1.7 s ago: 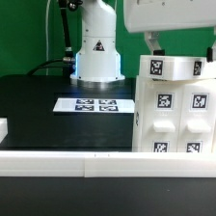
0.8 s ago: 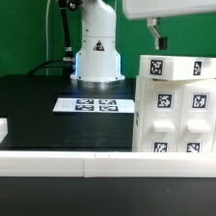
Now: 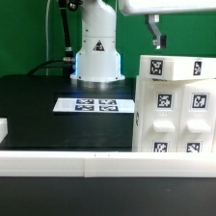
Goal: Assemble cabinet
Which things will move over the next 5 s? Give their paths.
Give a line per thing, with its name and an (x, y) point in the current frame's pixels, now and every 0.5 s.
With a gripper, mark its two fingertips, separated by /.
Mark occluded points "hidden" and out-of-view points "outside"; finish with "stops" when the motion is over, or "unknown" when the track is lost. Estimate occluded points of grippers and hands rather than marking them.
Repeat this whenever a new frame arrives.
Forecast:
white cabinet body with two doors: (177, 121) (177, 121) (177, 121) (177, 121) (176, 121) (174, 121) (174, 120) (173, 120) stops
gripper: (165, 47)/outside (175, 47)/(206, 46) (180, 48)/(192, 47) (196, 52)/(175, 50) (202, 57)/(167, 52) (196, 67)/(165, 61) (188, 66)/(163, 61) (182, 66)/(167, 61) (171, 65)/(174, 63) (166, 63)/(182, 63) (164, 62)/(190, 63)

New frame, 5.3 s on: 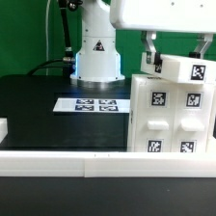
gripper: (157, 63)/(190, 64) (157, 65)/(196, 65) (159, 66)/(203, 65) (157, 58)/(211, 57) (158, 53)/(214, 52) (163, 52)/(214, 50) (166, 52)/(208, 50) (175, 53)/(191, 51) (187, 53)/(177, 52) (190, 53)/(158, 49) (202, 57)/(154, 49)

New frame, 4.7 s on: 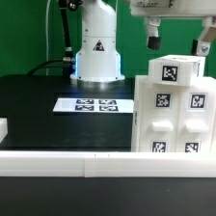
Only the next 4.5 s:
white cabinet top with marker tags: (177, 70) (177, 70) (175, 70) (173, 70) (172, 69) (173, 68) (173, 67) (169, 67) stops
white cabinet body with two doors: (175, 120) (175, 120) (174, 120) (172, 120) (171, 120) (170, 119) (169, 119) (165, 118) (163, 118) (162, 118)
gripper: (196, 54)/(156, 49) (205, 59)/(154, 50) (203, 69)/(152, 58) (193, 67)/(158, 60) (188, 67)/(160, 59) (180, 65)/(163, 59) (174, 64)/(168, 59) (165, 64)/(170, 60) (159, 64)/(174, 61) (156, 65)/(176, 61)

